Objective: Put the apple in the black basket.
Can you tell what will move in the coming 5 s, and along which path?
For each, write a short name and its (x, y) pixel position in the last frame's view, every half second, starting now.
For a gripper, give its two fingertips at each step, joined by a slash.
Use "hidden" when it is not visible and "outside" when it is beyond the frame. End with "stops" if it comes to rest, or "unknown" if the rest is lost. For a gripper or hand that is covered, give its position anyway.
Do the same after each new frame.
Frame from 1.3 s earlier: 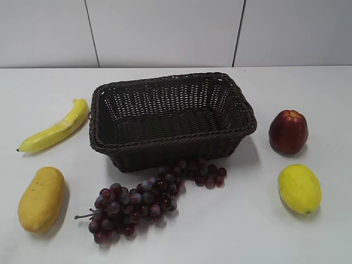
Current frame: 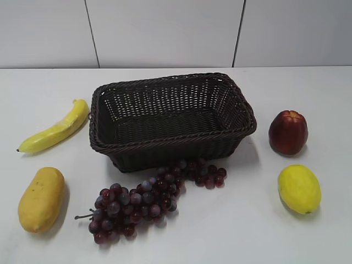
dark red apple: (289, 132) (289, 132) (289, 132) (289, 132) (289, 132) (288, 133) (251, 123) (213, 113) (174, 104) (169, 118) (168, 119)
robot's right gripper: outside outside (334, 105)/outside (291, 96)/(324, 91) (281, 119)/(311, 113) (277, 127)/(303, 122) (279, 89)/(307, 84) (198, 24)/(226, 16) (158, 96)/(181, 85) (156, 114)/(179, 103) (163, 84)/(187, 70)

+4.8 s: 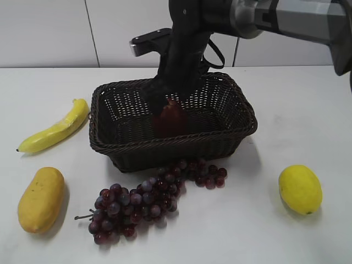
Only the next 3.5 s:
robot's right gripper: (157, 111)/(180, 99) (192, 40)/(219, 21) outside outside outside stops

